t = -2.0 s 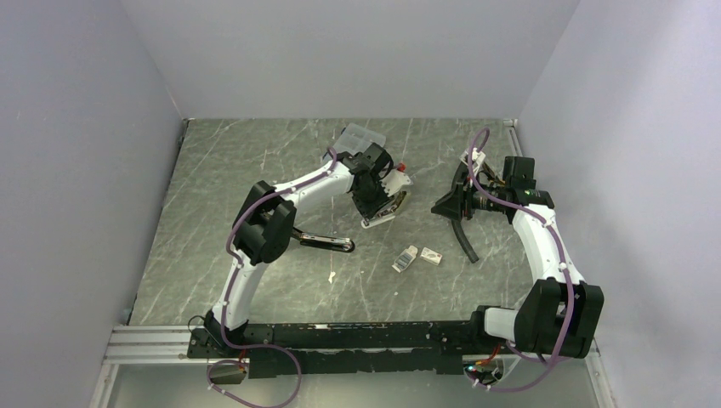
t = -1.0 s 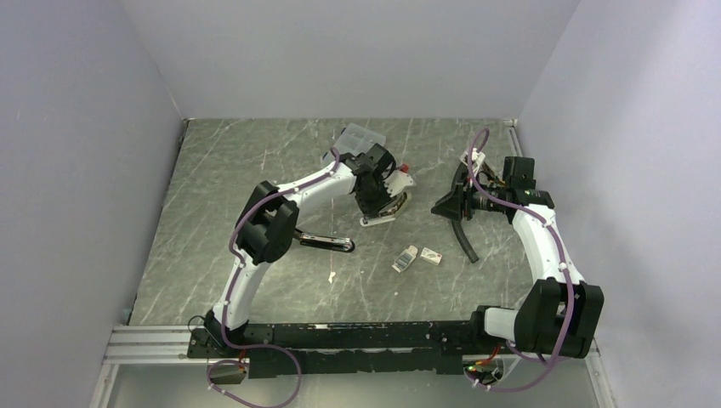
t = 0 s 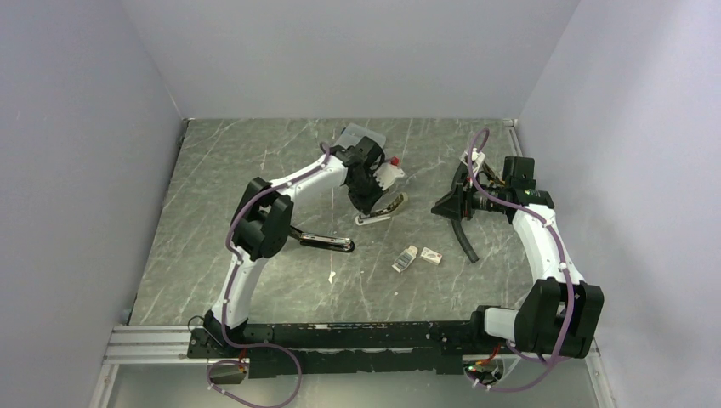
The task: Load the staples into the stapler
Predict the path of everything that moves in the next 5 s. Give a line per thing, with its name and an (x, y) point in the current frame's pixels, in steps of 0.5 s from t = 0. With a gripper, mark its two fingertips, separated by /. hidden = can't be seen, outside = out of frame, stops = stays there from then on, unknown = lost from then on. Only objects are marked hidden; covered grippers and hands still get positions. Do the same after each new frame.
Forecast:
robot's left gripper: (367, 213)/(368, 213) (358, 203)/(361, 206) (357, 201)/(360, 205) (358, 201)/(361, 206) (357, 201)/(360, 206) (356, 197)/(359, 202) (355, 195)/(359, 200) (355, 197)/(363, 203) stops

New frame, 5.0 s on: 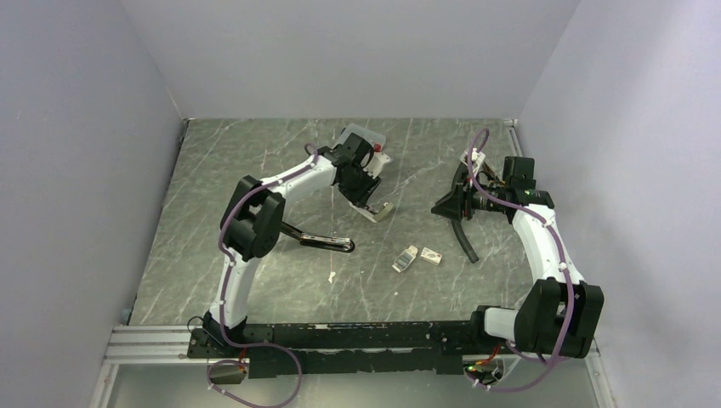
small beige stapler: (373, 211) (375, 208) (378, 203) (373, 198) (372, 198) (371, 199) (371, 201) (390, 201) (405, 204) (412, 207) (407, 200)
robot's left gripper: (357, 199)/(364, 207) (356, 198)/(364, 206) (357, 194)/(366, 201) (353, 198)/(362, 205) (336, 179)/(347, 186) (320, 174)/(334, 182) (319, 174)/(333, 183) (317, 175)/(334, 185) (316, 177)/(334, 188) (321, 181)/(336, 192) (364, 191)/(374, 199)
robot's right gripper: (432, 209)/(435, 204) (432, 209)/(435, 204) (432, 209)/(436, 204) (432, 209)/(436, 203) (395, 201)/(404, 194) (370, 183)/(385, 177) (372, 191)/(384, 187) (383, 187)/(388, 184) (395, 182)/(400, 178) (411, 193)/(416, 191) (402, 174)/(407, 173)

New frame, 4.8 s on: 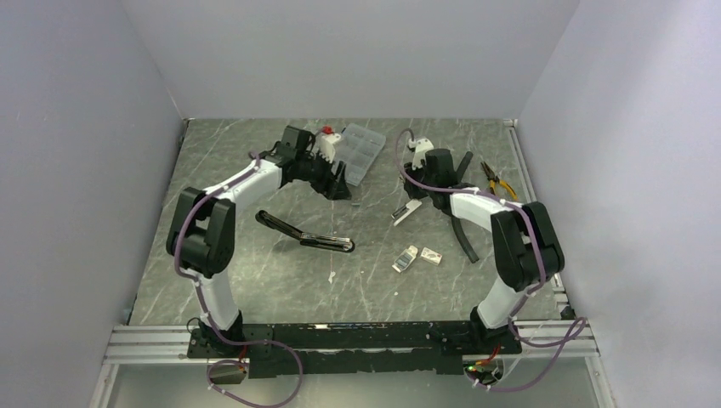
small beige stapler: (409, 206) (403, 186) (403, 187) (399, 189) (387, 198) (390, 204) stops
robot's left gripper: (340, 187)/(352, 197) (384, 195)/(395, 196) (400, 205)/(407, 203) (395, 207)/(399, 208) (380, 210)/(385, 215) (385, 212)/(390, 218) (382, 209)/(392, 221) (363, 202)/(379, 223) (311, 180)/(331, 192) (272, 173)/(296, 181) (254, 173)/(279, 176)
robot's right gripper: (405, 186)/(411, 184) (402, 166)/(407, 165) (402, 168)/(408, 167) (401, 173)/(413, 168) (415, 180)/(431, 170) (419, 183)/(435, 173) (419, 185)/(435, 174) (420, 188)/(435, 177) (381, 186)/(391, 171) (357, 202)/(362, 188) (355, 215)/(358, 202)

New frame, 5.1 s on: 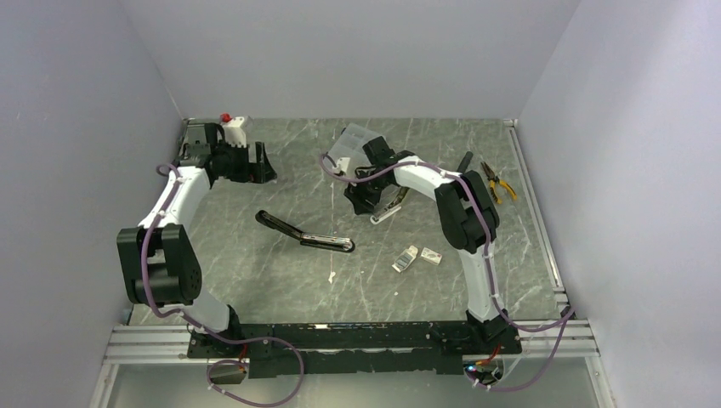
robot's left gripper: (252, 173)/(276, 175) (258, 172)/(280, 173) (286, 169)/(301, 164) (349, 184)/(354, 170) (359, 185)/(363, 174) (363, 186)/(366, 179) (365, 186)/(366, 182) (365, 188)/(366, 186) (363, 194)/(364, 194) (371, 203)/(371, 205) (373, 207)/(373, 209)
robot's right gripper: (355, 214)/(359, 202) (356, 207)/(357, 206) (358, 197)/(358, 196) (365, 177)/(365, 177) (367, 183)/(367, 182) (367, 184)/(367, 183) (366, 185)/(366, 184) (364, 193)/(368, 181) (371, 195)/(377, 181) (373, 214)/(375, 203) (373, 214)/(374, 207)

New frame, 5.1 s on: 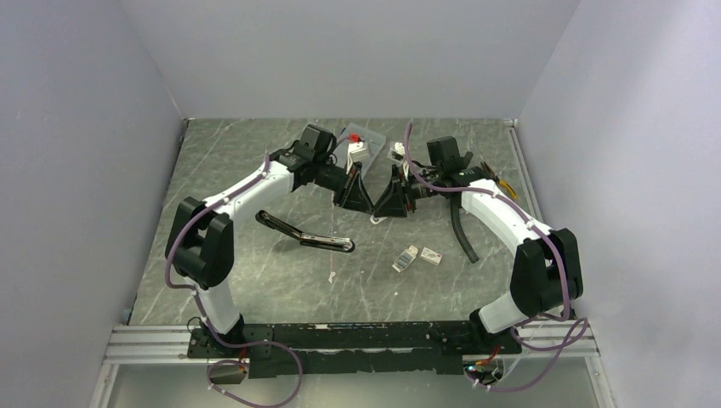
robot's left gripper: (373, 209)/(373, 211) (373, 212)/(373, 214) (373, 212)/(373, 214) (373, 214)/(373, 216) (374, 214)/(374, 218) (369, 205)/(370, 216) (302, 168)/(310, 176) (251, 144)/(267, 148) stops
robot's right gripper: (374, 214)/(374, 207) (373, 216)/(374, 210) (373, 218)/(373, 212) (373, 218)/(373, 215) (374, 219)/(374, 216) (378, 220)/(378, 217) (361, 228)/(362, 225) (330, 224)/(330, 221) (328, 234)/(328, 231) (330, 237)/(331, 234) (331, 241)/(332, 237)

